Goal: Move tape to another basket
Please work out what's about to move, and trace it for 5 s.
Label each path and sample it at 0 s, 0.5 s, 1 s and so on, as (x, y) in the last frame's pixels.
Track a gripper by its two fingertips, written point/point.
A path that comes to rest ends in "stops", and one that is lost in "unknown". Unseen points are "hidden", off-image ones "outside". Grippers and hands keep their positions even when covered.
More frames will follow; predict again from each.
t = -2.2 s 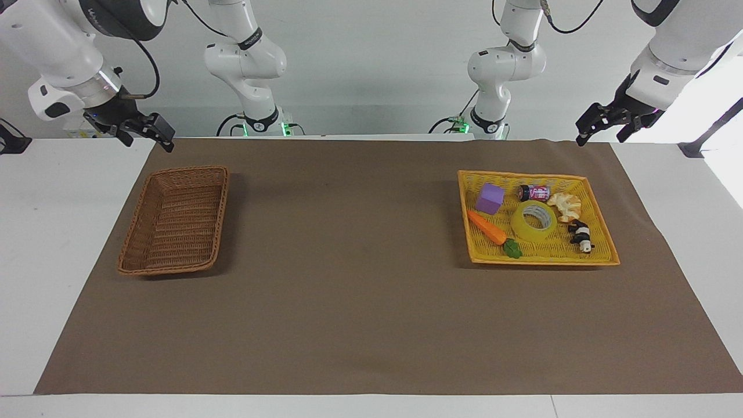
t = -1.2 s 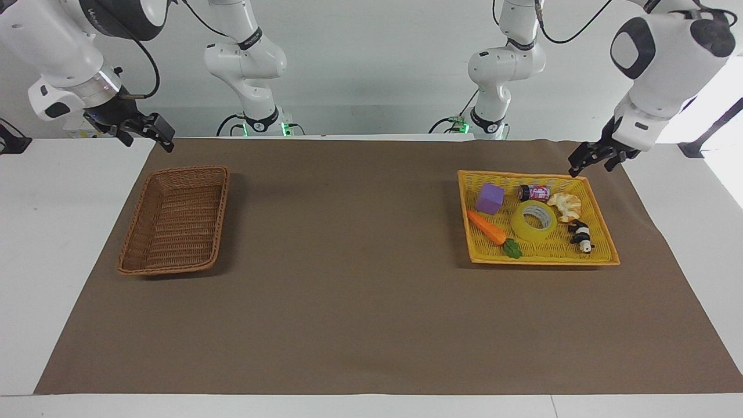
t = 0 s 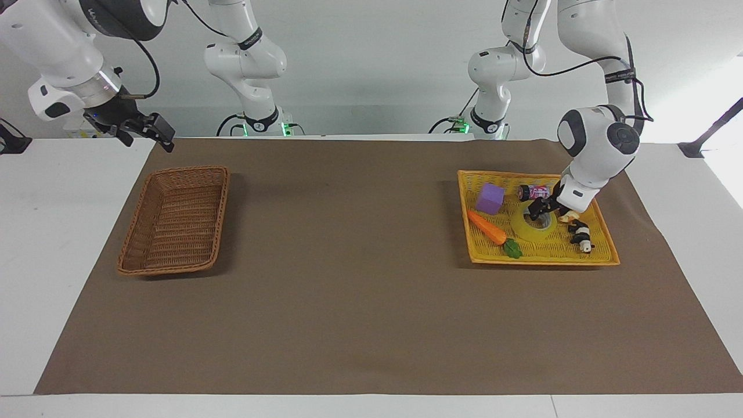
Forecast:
yellow tape roll: (534, 221) (534, 221) (531, 219) (529, 210) (467, 200) (428, 194) (430, 195) stops
robot's left gripper: (534, 219)/(561, 214) (531, 222)/(554, 217) (539, 221)/(545, 220) (560, 211)/(567, 211) (461, 208)/(469, 209) (438, 203)/(445, 204) (439, 203)/(446, 205) stops
robot's right gripper: (131, 143)/(169, 148) (131, 143)/(169, 148) (131, 143)/(169, 148) (131, 143)/(169, 148) (131, 143)/(169, 148) (140, 142)/(177, 146) (200, 155)/(228, 142) (297, 183)/(320, 161) (360, 206)/(381, 188) (391, 205)/(412, 187) (403, 199)/(425, 181)

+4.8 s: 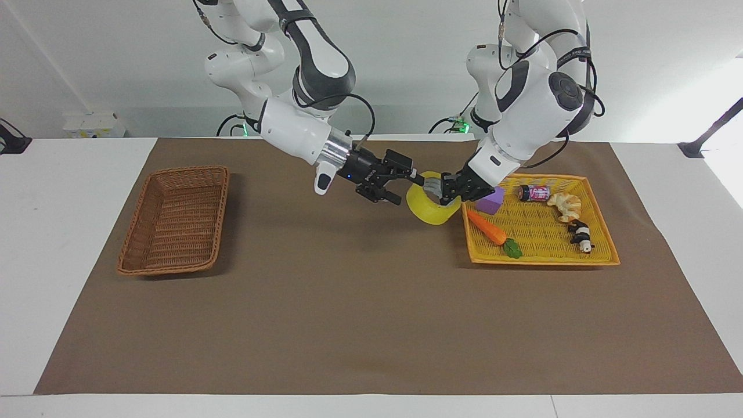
yellow tape roll: (433, 199) (433, 199) (433, 199) (432, 199) (434, 199) (433, 199) (407, 208) (311, 216) (227, 214) (203, 204) (185, 205)
robot's left gripper: (443, 206)/(450, 207) (443, 206)/(450, 207) (443, 206)/(450, 207) (442, 206)/(449, 207) (443, 206)/(451, 207) (443, 206)/(450, 207) (449, 189)/(478, 192) (534, 179)/(567, 177) (581, 174)/(618, 173) (595, 175)/(631, 173) (593, 176)/(630, 173)
robot's right gripper: (401, 201)/(423, 183) (405, 198)/(427, 180) (406, 198)/(427, 181) (410, 197)/(431, 180) (414, 198)/(427, 188) (413, 198)/(426, 188) (395, 205)/(407, 195) (301, 219)/(307, 210) (205, 214)/(205, 206) (189, 206)/(193, 197) (171, 208)/(174, 199)

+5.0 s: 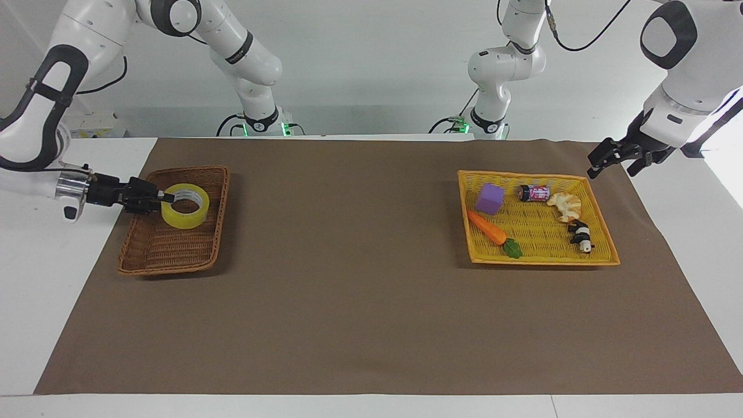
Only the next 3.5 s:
robot's right gripper: (171, 209)/(174, 200) (172, 212)/(177, 203) (176, 216)/(181, 206) (172, 220)/(182, 205) (154, 222)/(172, 201) (148, 198)/(180, 186) (143, 165)/(184, 163) (137, 160)/(177, 161)

